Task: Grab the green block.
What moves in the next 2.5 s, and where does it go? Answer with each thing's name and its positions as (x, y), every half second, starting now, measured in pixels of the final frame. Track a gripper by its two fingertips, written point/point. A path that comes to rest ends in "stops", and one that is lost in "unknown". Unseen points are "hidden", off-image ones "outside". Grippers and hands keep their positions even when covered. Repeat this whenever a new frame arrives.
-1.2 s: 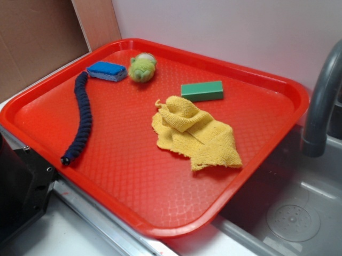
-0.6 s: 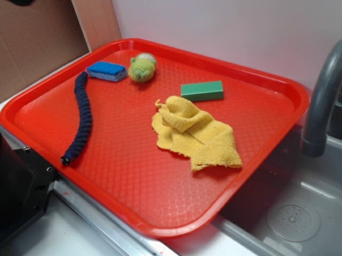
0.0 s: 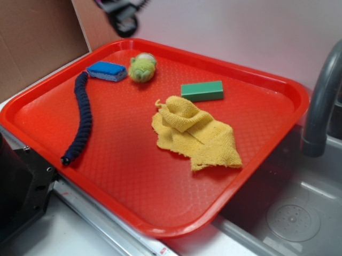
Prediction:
green block: (202, 91) (202, 91) (202, 91) (202, 91) (196, 86) (183, 78)
robot's right gripper: (104, 7)/(122, 28) (164, 38)/(180, 60) (189, 64)/(201, 86) (199, 83)/(208, 104) (202, 86)/(208, 102) (175, 59)/(190, 71)

